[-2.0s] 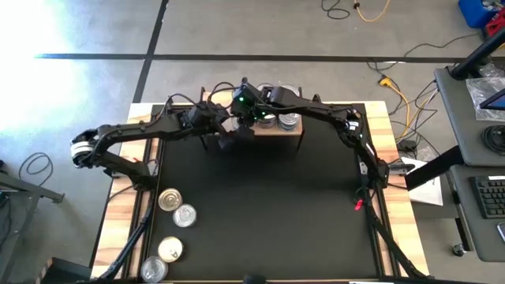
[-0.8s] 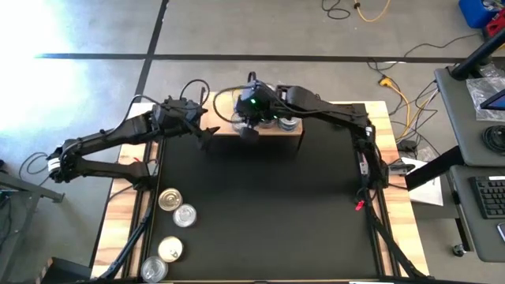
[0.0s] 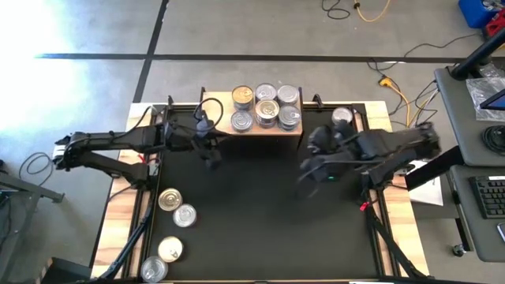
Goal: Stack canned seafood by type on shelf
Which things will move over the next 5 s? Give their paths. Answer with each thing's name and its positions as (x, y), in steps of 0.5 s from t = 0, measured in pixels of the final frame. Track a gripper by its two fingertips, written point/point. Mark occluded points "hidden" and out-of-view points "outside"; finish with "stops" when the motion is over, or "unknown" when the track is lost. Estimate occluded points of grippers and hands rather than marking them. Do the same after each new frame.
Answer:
light silver can: (342, 117) (342, 117) (342, 117) (342, 117) (342, 117) (342, 117) (342, 117) (341, 118) (327, 136) (308, 164) (288, 191)
left gripper: (231, 137)/(228, 133) (246, 131)/(245, 128) (262, 118)/(261, 115) (266, 120)/(265, 117) (258, 134)/(257, 131) (235, 134)/(234, 131) (210, 132)/(208, 129) (199, 131)/(198, 128) (201, 144)/(200, 139) (206, 165)/(205, 156) (211, 185)/(210, 173)
right gripper: (309, 147)/(314, 133) (341, 142)/(347, 126) (361, 142)/(366, 127) (367, 146)/(370, 131) (356, 141)/(358, 125) (348, 135)/(350, 117) (341, 130)/(343, 110) (337, 129)/(340, 108) (324, 147)/(327, 127) (304, 174)/(306, 154) (285, 201)/(286, 180)

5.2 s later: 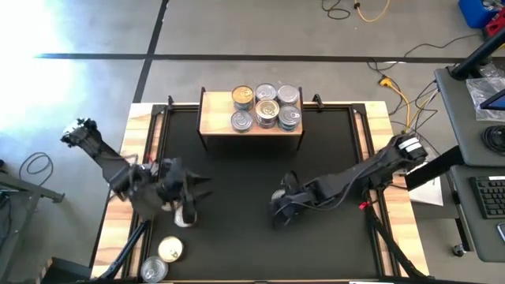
light silver can: (282, 200) (282, 200) (282, 200) (282, 200) (280, 202) hidden hidden hidden hidden (264, 191) (244, 158)
left gripper: (213, 192)/(211, 178) (223, 205)/(220, 185) (238, 207)/(232, 188) (248, 211)/(245, 192) (260, 211)/(258, 190) (268, 213)/(267, 192) (270, 215)/(271, 195) (270, 217)/(272, 197) (271, 221)/(275, 201) (268, 209)/(271, 186) (246, 170)/(246, 146)
right gripper: (279, 210)/(279, 189) (290, 211)/(289, 188) (287, 211)/(285, 187) (282, 210)/(280, 185) (277, 211)/(274, 186) (267, 214)/(266, 189) (261, 215)/(261, 192) (260, 216)/(260, 193) (263, 220)/(262, 196) (277, 207)/(277, 183) (270, 178)/(272, 157)

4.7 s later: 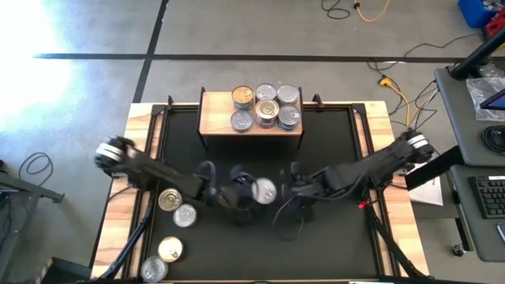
light silver can: (264, 191) (238, 145) (228, 123) (229, 120) (234, 119) (236, 118) (239, 118) stops
left gripper: (267, 204)/(269, 180) (240, 157)/(240, 133) (232, 135)/(232, 112) (233, 132)/(236, 110) (234, 131)/(240, 109) (236, 130)/(243, 108) (238, 129)/(245, 108) (239, 129)/(246, 107) (240, 129)/(246, 108) (238, 128)/(242, 107) (227, 124)/(223, 103)
right gripper: (283, 201)/(282, 177) (256, 162)/(258, 141) (232, 135)/(234, 114) (229, 132)/(231, 111) (233, 130)/(235, 109) (237, 129)/(239, 108) (241, 128)/(242, 107) (242, 127)/(243, 107) (241, 127)/(243, 108) (241, 125)/(242, 107) (242, 112)/(244, 101)

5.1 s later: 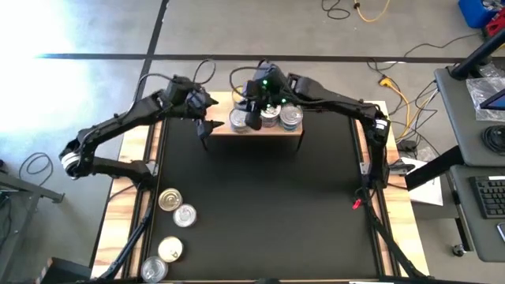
gold-lidded can: (170, 200) (170, 200) (170, 200) (170, 200) (170, 200) hidden hidden hidden (201, 207) (202, 207) (207, 203)
silver ring-pull can: (185, 215) (185, 215) (185, 215) (185, 215) (185, 215) (185, 216) (188, 217) hidden (210, 229) (212, 228) (221, 221)
left gripper: (225, 123)/(219, 103) (223, 119)/(223, 116) (235, 126)/(224, 108) (219, 139)/(210, 122) (187, 193)/(188, 177) (183, 216)/(187, 198) (197, 225)/(202, 206) (203, 228)/(208, 210) (189, 228)/(194, 210) (183, 231)/(186, 215) (204, 232)/(207, 215)
right gripper: (242, 110)/(244, 99) (266, 110)/(268, 100) (263, 113)/(265, 103) (259, 115)/(262, 105) (252, 128)/(254, 117) (252, 174)/(253, 165) (270, 212)/(270, 204) (276, 224)/(276, 214) (272, 225)/(273, 212) (265, 226)/(267, 207) (259, 219)/(263, 200)

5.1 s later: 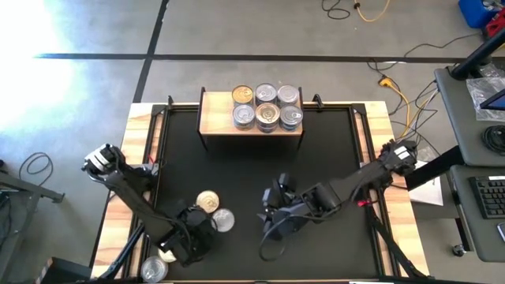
gold-lidded can: (208, 202) (208, 202) (208, 202) (207, 202) (205, 204) (207, 203) (208, 201) (210, 194) (212, 167) (214, 134) (215, 115)
left gripper: (208, 232)/(211, 215) (182, 222)/(185, 205) (189, 221)/(192, 199) (199, 219)/(199, 194) (206, 217)/(204, 192) (210, 216)/(206, 191) (213, 213)/(207, 190) (216, 206)/(208, 183) (218, 178)/(212, 155) (219, 145)/(215, 123) (220, 127)/(218, 105)
right gripper: (258, 217)/(263, 198) (238, 209)/(241, 189) (217, 209)/(219, 189) (207, 212)/(208, 189) (205, 213)/(206, 190) (206, 212)/(208, 189) (208, 211)/(209, 188) (211, 200)/(213, 179) (217, 172)/(219, 151) (220, 142)/(221, 121) (218, 124)/(220, 104)

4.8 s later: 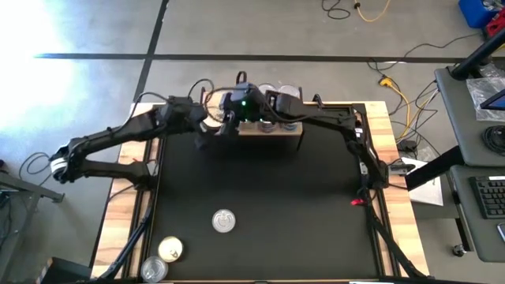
left gripper: (219, 129)/(216, 106) (221, 125)/(221, 103) (221, 128)/(223, 106) (220, 130)/(224, 109) stops

